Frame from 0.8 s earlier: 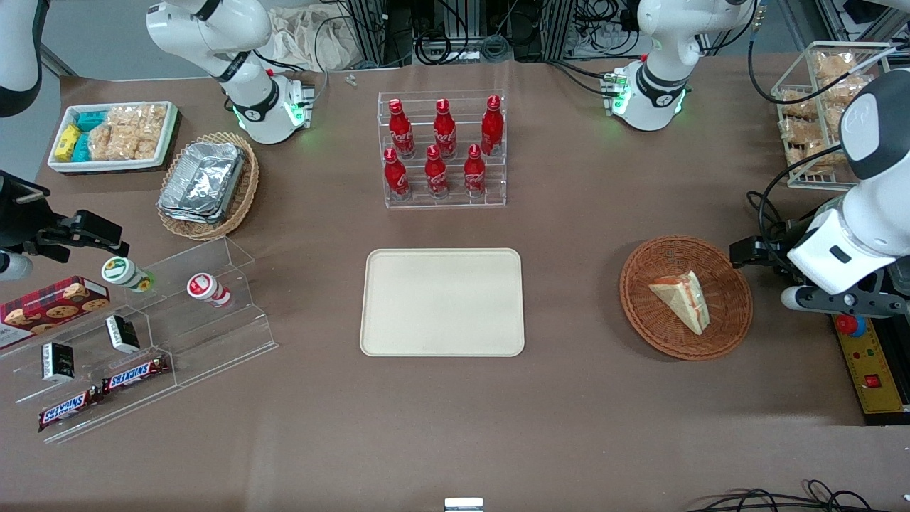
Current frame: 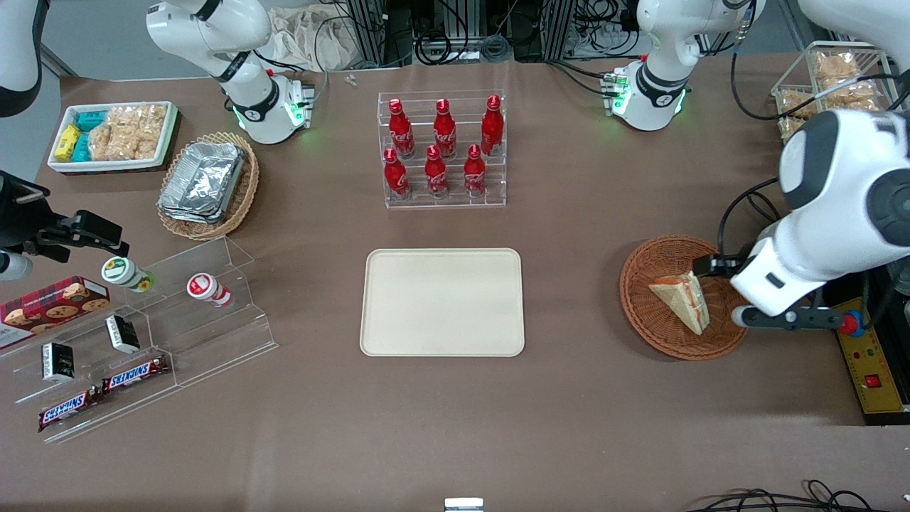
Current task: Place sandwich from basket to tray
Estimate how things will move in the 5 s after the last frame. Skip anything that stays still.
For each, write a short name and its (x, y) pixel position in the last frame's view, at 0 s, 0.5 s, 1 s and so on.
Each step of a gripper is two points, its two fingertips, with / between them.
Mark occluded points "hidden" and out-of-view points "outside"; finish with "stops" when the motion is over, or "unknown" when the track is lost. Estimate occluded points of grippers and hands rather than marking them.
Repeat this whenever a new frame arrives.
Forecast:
triangular sandwich: (682, 300) (682, 300) (682, 300) (682, 300) (684, 306) (681, 299) (674, 283) (602, 278) hidden (495, 300) (496, 299)
gripper: (702, 280)/(756, 281) (679, 303)/(722, 287) (671, 310)/(705, 289) (673, 306)/(705, 286) (677, 306)/(689, 296) (704, 308)/(710, 302) (708, 286)/(717, 281) (590, 261)/(600, 259) (503, 284)/(511, 283) (494, 292)/(501, 293) (492, 294)/(502, 294)

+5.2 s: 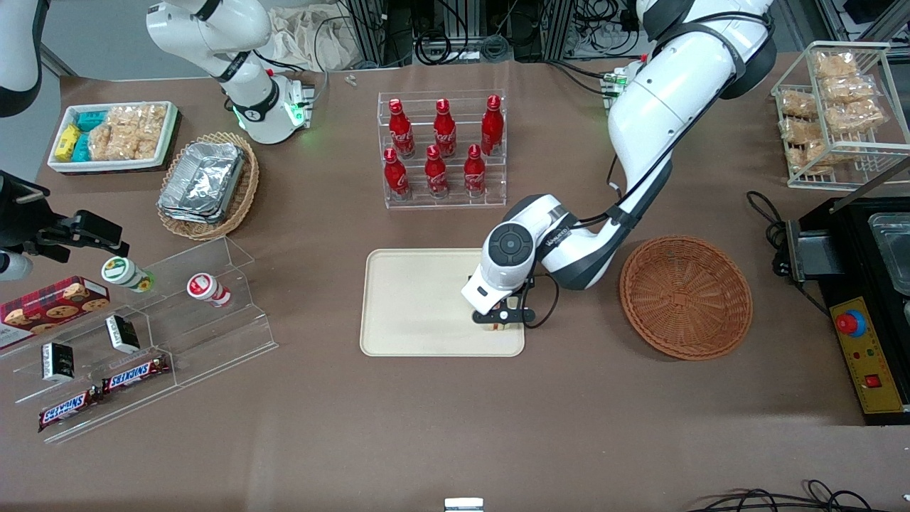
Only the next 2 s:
gripper: (488, 295)/(509, 294) (491, 305)/(529, 301) (549, 289)/(594, 281) (644, 263)/(697, 262) (742, 235)/(798, 238)

